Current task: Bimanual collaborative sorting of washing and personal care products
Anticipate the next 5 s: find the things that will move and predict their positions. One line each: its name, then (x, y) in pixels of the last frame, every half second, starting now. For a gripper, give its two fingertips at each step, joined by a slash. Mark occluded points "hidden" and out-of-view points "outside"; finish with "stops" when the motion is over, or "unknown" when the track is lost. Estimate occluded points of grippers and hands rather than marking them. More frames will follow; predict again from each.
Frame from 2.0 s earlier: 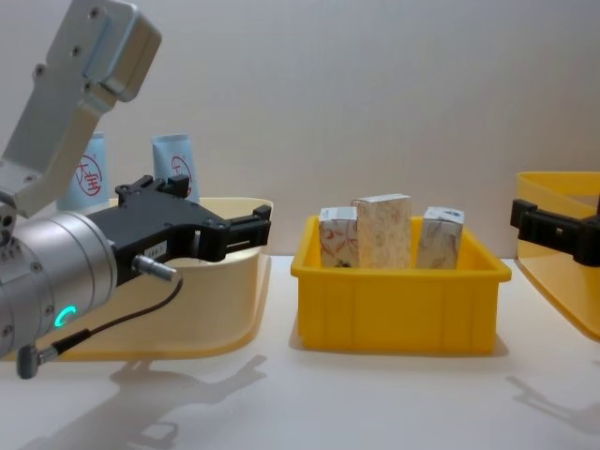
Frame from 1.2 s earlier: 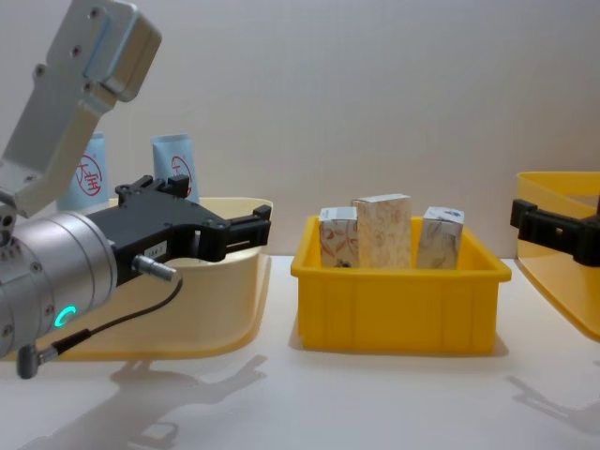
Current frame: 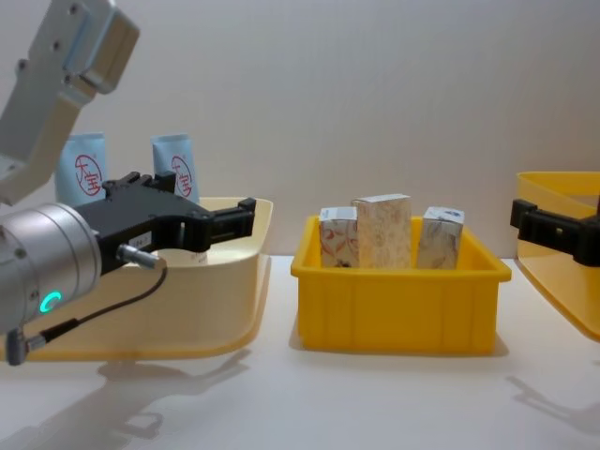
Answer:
blue and white facial cleanser tube: (180, 217) (180, 217) (180, 217) (180, 217) (181, 217) (181, 217) (177, 217) (169, 217) (174, 193) (196, 147) (223, 95)
left gripper: (249, 208)/(168, 181) (231, 201)/(150, 181) (215, 195)/(136, 184) (207, 191)/(129, 185) (219, 189)/(143, 186) (223, 198)/(149, 195) (208, 210)/(146, 205) (193, 214)/(152, 210) (194, 185)/(164, 184) (217, 133)/(187, 136) (247, 81)/(217, 84)

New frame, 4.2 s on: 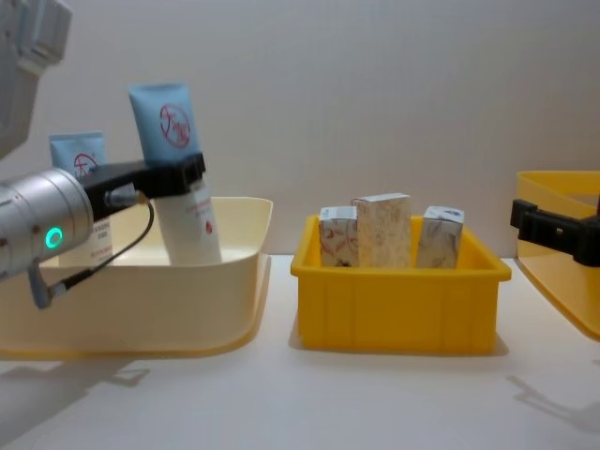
blue and white facial cleanser tube: (180, 178) (207, 126) (234, 89) (263, 112) (291, 134) (304, 145) stops
left gripper: (199, 165)/(169, 167) (229, 112)/(199, 115) (259, 75)/(229, 77) (288, 98)/(257, 99) (317, 122)/(286, 120) (330, 133)/(299, 130) stops
right gripper: (519, 213)/(598, 205) (519, 213)/(598, 205) (518, 212)/(598, 205) (514, 210)/(596, 202) (509, 208)/(593, 199) (476, 196)/(557, 186) (397, 189)/(472, 177) (329, 223)/(404, 202) (282, 231)/(358, 205) (274, 227)/(333, 206) (265, 223)/(308, 206)

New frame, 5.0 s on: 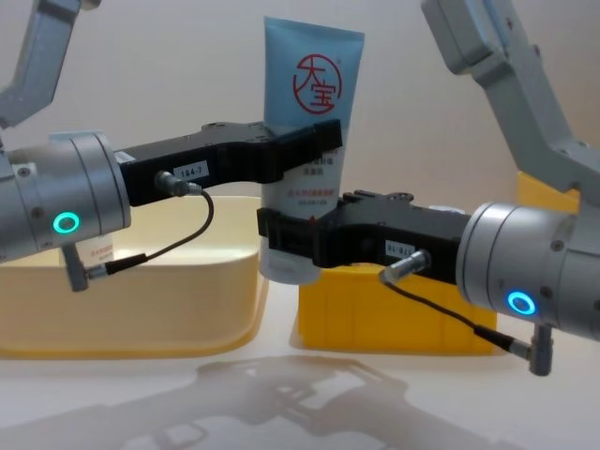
blue and white facial cleanser tube: (305, 146) (305, 146) (344, 130) (440, 88) (517, 54) hidden hidden hidden hidden hidden hidden
left gripper: (333, 133)/(303, 130) (345, 137)/(296, 127) (352, 139)/(292, 125) stops
right gripper: (265, 223)/(308, 206) (268, 221)/(304, 207) (308, 204)/(340, 193) (404, 165)/(437, 158) (481, 134)/(514, 129) outside outside outside outside outside outside

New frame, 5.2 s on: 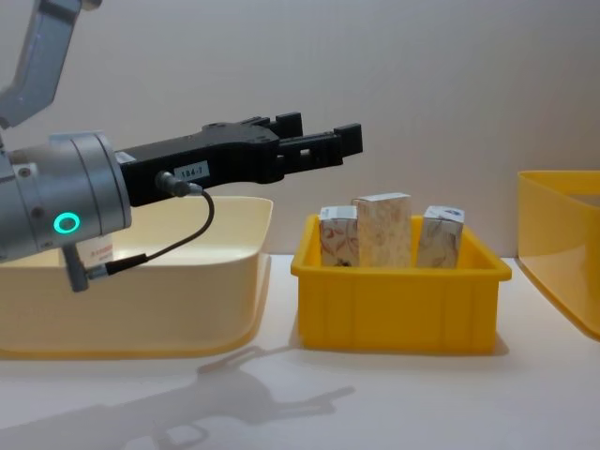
left gripper: (352, 139)/(292, 125) (352, 139)/(292, 125) (352, 139)/(292, 125) (348, 154)/(285, 138) (330, 186)/(261, 165) (303, 201)/(228, 176) (280, 214)/(200, 186) (274, 215)/(193, 185) (268, 215)/(185, 185) stops
right gripper: outside outside outside outside (598, 112)/(598, 111) (555, 168)/(598, 163) (516, 212)/(596, 204) (496, 206)/(578, 198) (477, 200)/(560, 191) (453, 199)/(534, 192) (423, 206)/(500, 201)

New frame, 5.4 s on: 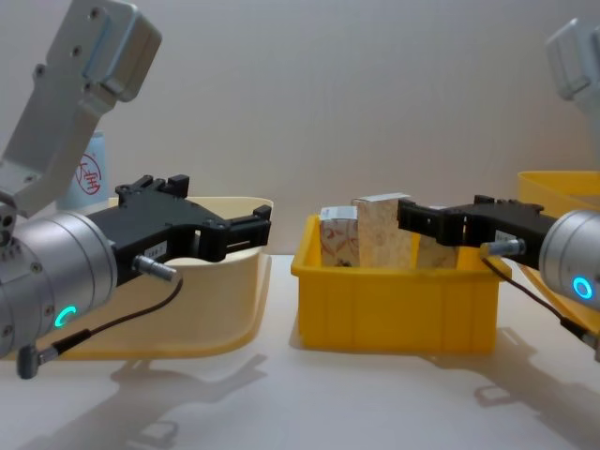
white box with gray floral pattern: (437, 261) (437, 261) (437, 261) (437, 259) (434, 246) (449, 181) (489, 88) (568, 67) (598, 89) hidden hidden
right gripper: (404, 210)/(481, 205) (402, 218)/(479, 214) (403, 225)/(475, 221) (414, 223)/(463, 221) (419, 209)/(456, 206) (434, 146)/(473, 143) (476, 54)/(516, 53) (549, 25)/(589, 25) outside outside outside

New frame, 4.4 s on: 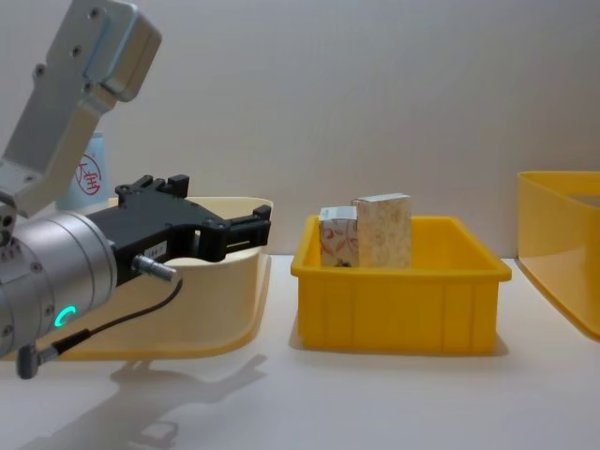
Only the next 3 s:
right gripper: outside outside outside outside (598, 137)/(598, 137) (593, 104)/(598, 104) (567, 135)/(598, 132)

